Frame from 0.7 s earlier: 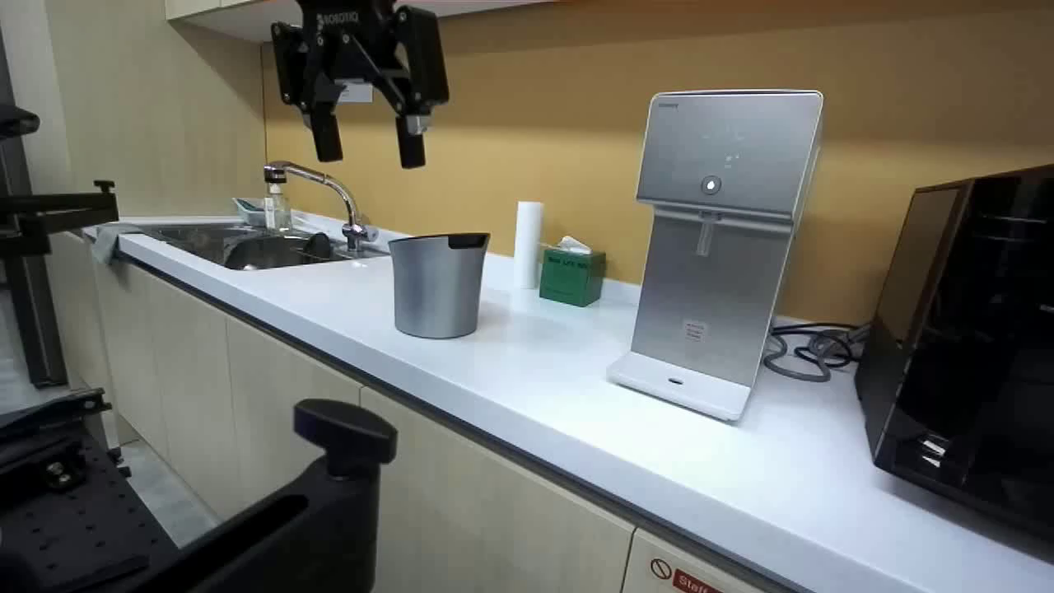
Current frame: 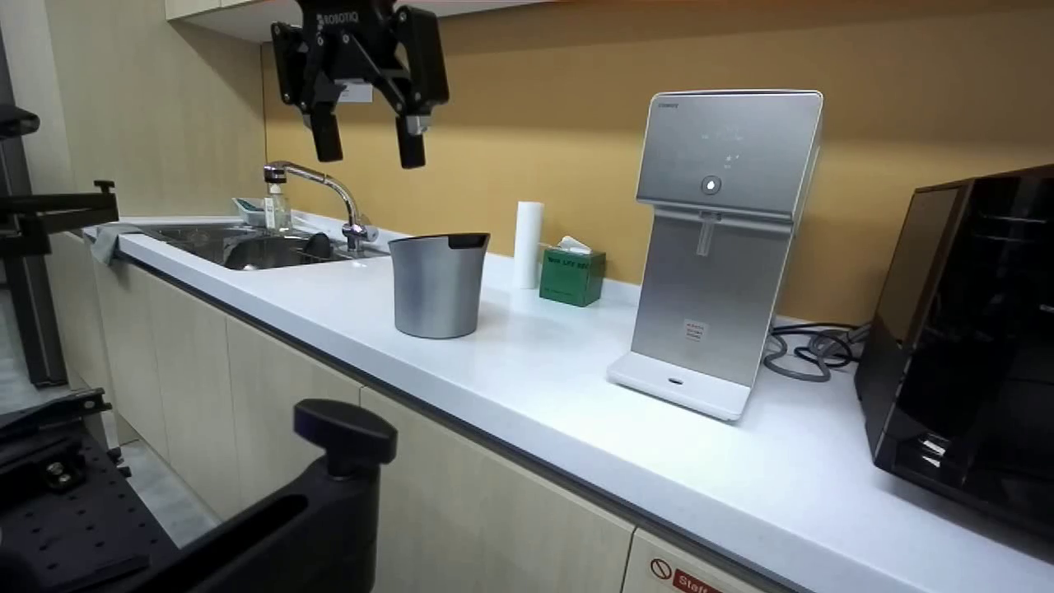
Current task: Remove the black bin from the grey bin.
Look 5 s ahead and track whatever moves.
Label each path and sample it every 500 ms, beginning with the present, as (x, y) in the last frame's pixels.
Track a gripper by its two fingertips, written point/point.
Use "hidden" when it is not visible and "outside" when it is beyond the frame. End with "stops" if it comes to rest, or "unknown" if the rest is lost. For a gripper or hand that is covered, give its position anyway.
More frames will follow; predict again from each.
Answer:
gripper: (412, 168)/(334, 163) (417, 161)/(344, 163) (391, 162)/(329, 174) (349, 197)/(293, 203) (349, 207)/(294, 208) (358, 198)/(318, 204) (384, 186)/(360, 197) (399, 188)/(378, 203) (422, 205)/(399, 215) (442, 216)/(416, 222) (448, 232)/(422, 235)

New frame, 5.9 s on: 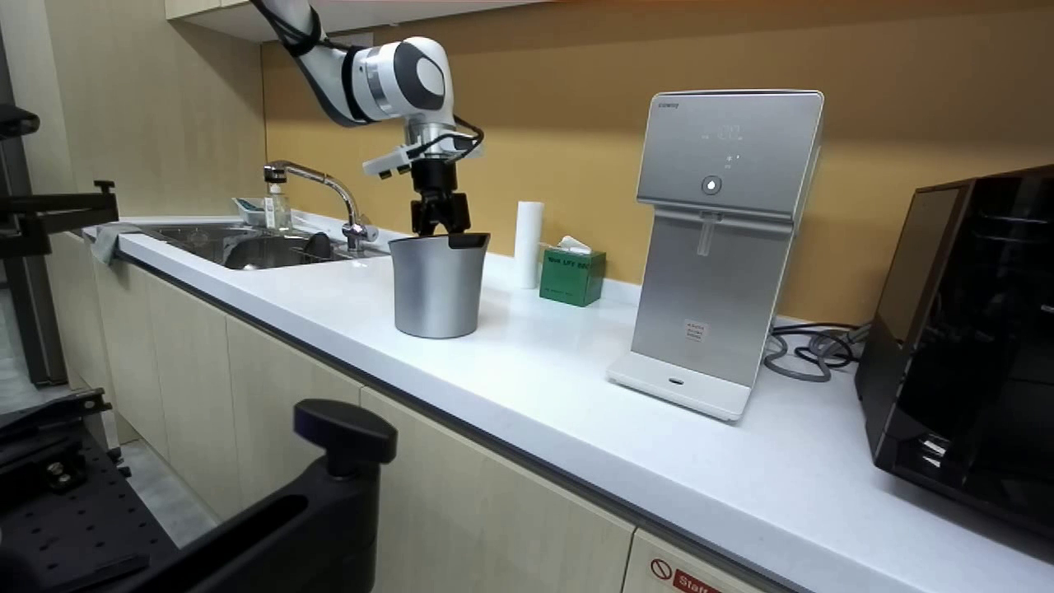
black bin: (438, 282) (438, 281) (439, 269) (442, 243) (439, 208) (420, 176) (378, 179) (343, 213) (331, 236) (331, 250) (335, 260)
gripper: (457, 257)/(430, 257) (451, 265)/(436, 264) (442, 265)/(436, 264) (438, 253)/(437, 253) (445, 220)/(444, 220) (423, 175)/(422, 175) (377, 182)/(376, 182) (343, 219)/(342, 219) (329, 234)/(328, 233) (331, 244)/(330, 244) (335, 254)/(334, 253)

